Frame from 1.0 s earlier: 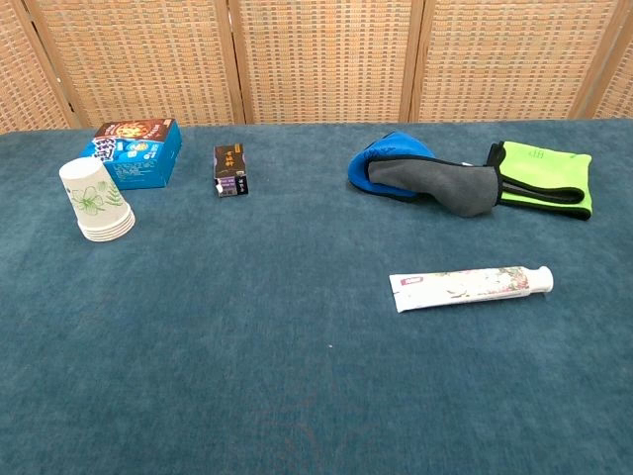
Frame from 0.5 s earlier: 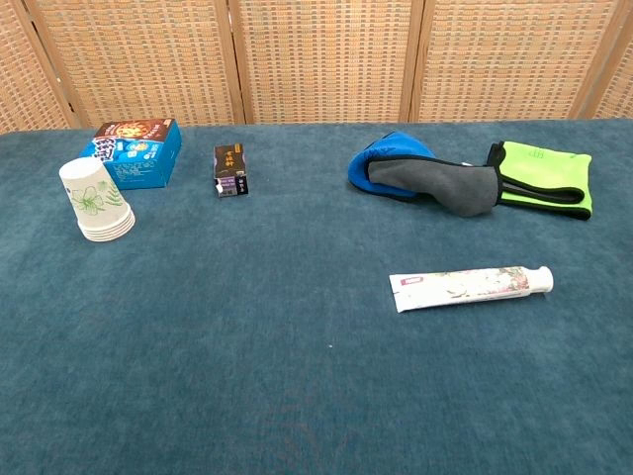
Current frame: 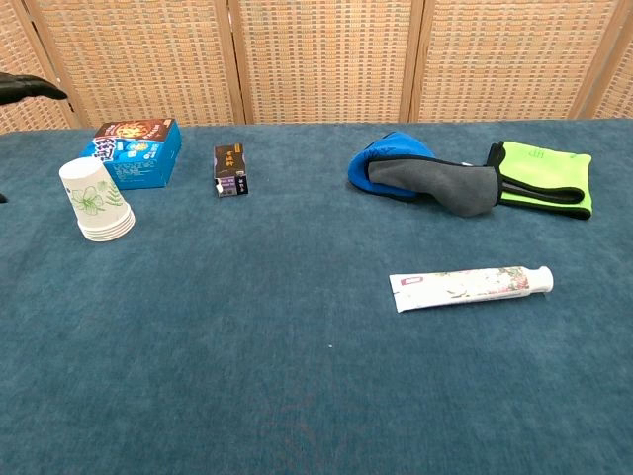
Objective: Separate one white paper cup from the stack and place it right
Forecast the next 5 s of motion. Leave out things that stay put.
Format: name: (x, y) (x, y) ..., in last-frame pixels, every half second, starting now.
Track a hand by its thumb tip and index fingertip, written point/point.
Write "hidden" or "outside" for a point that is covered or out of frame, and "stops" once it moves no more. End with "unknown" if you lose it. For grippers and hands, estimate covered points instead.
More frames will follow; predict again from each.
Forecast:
stack of white paper cups: (97, 199) (97, 199) (94, 196) (96, 170) (162, 120) (262, 103) (340, 114) (379, 118) (396, 123) stops
single white paper cup: (99, 204) (99, 204) (97, 201) (100, 175) (169, 122) (270, 104) (349, 115) (389, 119) (407, 124) stops
left robot hand: (6, 200)/(66, 96) (69, 213)/(119, 135) (87, 207)/(111, 161) (92, 177)/(103, 139) (147, 116)/(151, 84) (241, 91)/(242, 70) (322, 100)/(317, 82) (365, 102)/(355, 85) (383, 106)/(372, 89) (382, 106)/(370, 90) (381, 111)/(370, 95)
right robot hand: outside outside outside outside outside outside (602, 117)/(583, 48) (525, 125)/(489, 64) (475, 117)/(445, 72) (451, 119)/(427, 82) (440, 110)/(418, 89)

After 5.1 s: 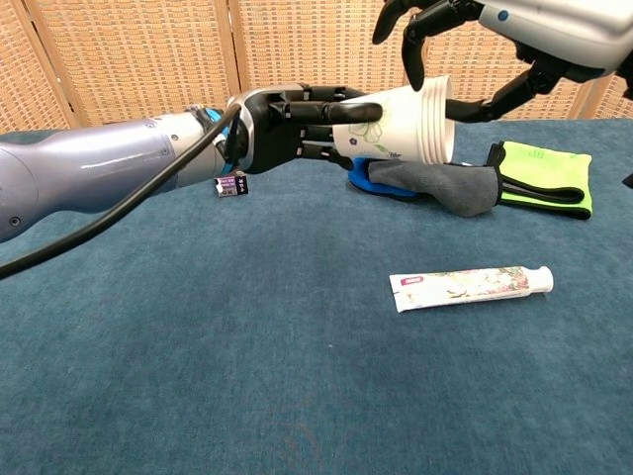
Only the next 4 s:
stack of white paper cups: (393, 122) (396, 125) (398, 126) (375, 121) (280, 125) (163, 161) (109, 209) (115, 222) (116, 222)
single white paper cup: (404, 122) (407, 124) (410, 125) (432, 119) (505, 136) (581, 184) (611, 213) (616, 248) (613, 250)
left robot hand: (381, 112)/(370, 96) (384, 115)/(374, 99) (386, 115)/(375, 99) (362, 111)/(352, 95) (267, 118)/(264, 97) (151, 159)/(162, 125) (85, 197)/(108, 146) (53, 165)/(82, 71) outside
right robot hand: (438, 108)/(416, 90) (440, 111)/(430, 97) (443, 111)/(437, 98) (473, 104)/(473, 92) (554, 120)/(557, 110) (618, 163)/(611, 156) (631, 176)/(607, 169) outside outside

